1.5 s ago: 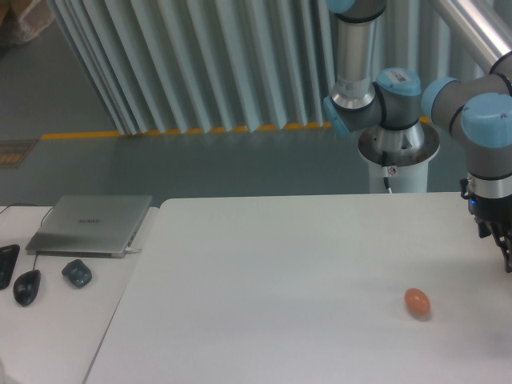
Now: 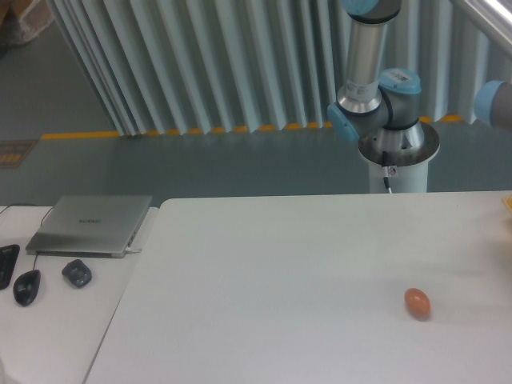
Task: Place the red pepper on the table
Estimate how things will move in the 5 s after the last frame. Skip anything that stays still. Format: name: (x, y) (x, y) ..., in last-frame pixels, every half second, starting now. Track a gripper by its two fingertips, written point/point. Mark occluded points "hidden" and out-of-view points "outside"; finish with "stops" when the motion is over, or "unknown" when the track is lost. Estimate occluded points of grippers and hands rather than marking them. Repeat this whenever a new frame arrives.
gripper: outside outside outside outside outside outside outside outside outside outside (502, 249)/(486, 232)

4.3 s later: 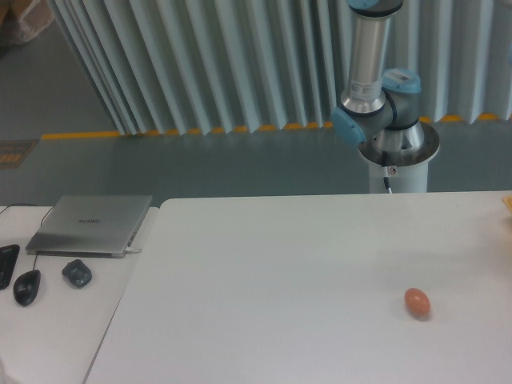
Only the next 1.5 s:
red pepper: hidden (491, 254) (485, 269) (497, 295)
gripper: outside outside/(510, 215) (486, 284)/(467, 267) (495, 288)/(461, 259)

